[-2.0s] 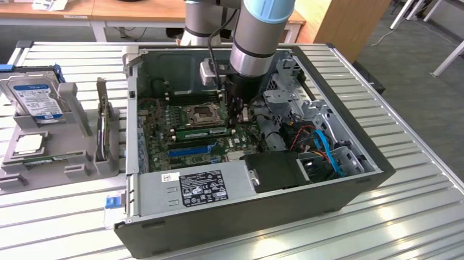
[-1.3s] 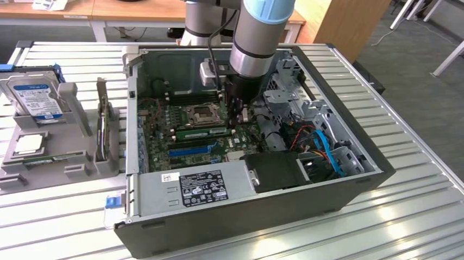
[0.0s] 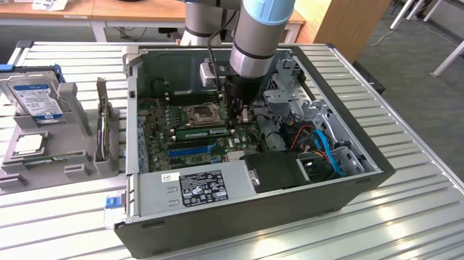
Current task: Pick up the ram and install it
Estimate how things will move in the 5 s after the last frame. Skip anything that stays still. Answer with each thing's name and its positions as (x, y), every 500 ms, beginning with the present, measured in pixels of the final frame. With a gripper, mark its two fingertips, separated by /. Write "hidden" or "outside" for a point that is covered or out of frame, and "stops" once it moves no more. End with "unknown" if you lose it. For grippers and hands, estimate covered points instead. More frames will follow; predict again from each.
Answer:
black robot gripper: (231, 129)/(230, 126) (231, 129)/(230, 126) (231, 129)/(230, 126) (231, 127)/(230, 124) (231, 125)/(230, 122) (231, 123)/(230, 120) (231, 122)/(231, 119) (230, 122)/(229, 119) (226, 123)/(225, 120) (220, 123)/(219, 120) (214, 124)/(213, 121)

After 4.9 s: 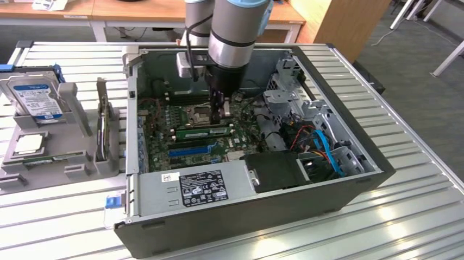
black robot gripper: (215, 123)/(214, 121) (210, 124)/(209, 121) (205, 125)/(204, 122) (200, 125)/(199, 123) (198, 126)/(197, 123) (198, 127)/(197, 124) (197, 128)/(197, 125) stops

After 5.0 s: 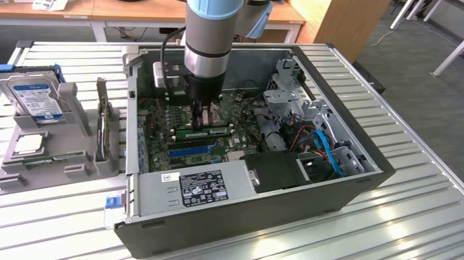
black robot gripper: (197, 131)/(197, 128) (197, 131)/(197, 128) (197, 132)/(197, 129) (197, 132)/(197, 129) (197, 132)/(197, 130) (197, 132)/(197, 130) (197, 132)/(197, 129) (197, 128)/(197, 126) (198, 124)/(198, 121) (198, 118)/(198, 115) (198, 111)/(198, 108)

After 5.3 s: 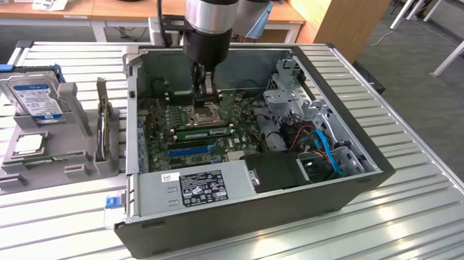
black robot gripper: (199, 108)/(199, 105) (199, 102)/(199, 99) (199, 99)/(199, 96) (200, 98)/(200, 95) (206, 98)/(206, 95) (212, 97)/(212, 94) stops

